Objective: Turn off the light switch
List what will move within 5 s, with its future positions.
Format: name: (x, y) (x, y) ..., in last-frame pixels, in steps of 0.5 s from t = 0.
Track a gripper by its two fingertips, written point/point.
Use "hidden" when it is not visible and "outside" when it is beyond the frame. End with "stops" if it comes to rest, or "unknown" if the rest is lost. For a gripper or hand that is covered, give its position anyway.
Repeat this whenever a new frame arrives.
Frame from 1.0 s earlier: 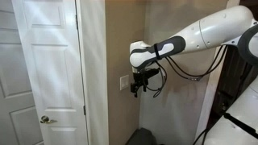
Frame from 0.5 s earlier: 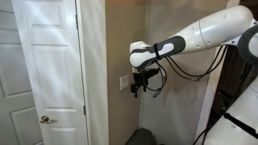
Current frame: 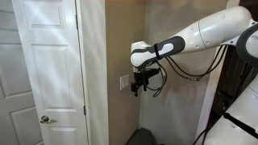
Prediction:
black robot gripper: (136, 96)/(145, 91) (135, 92)/(144, 87) (133, 90)/(138, 87) (131, 89)/(133, 88) (129, 88)/(130, 88) (128, 87)/(129, 87) (127, 87)/(127, 86) (125, 86)/(126, 86) (125, 86)/(126, 86) (127, 88)/(128, 87) (128, 89)/(129, 89)

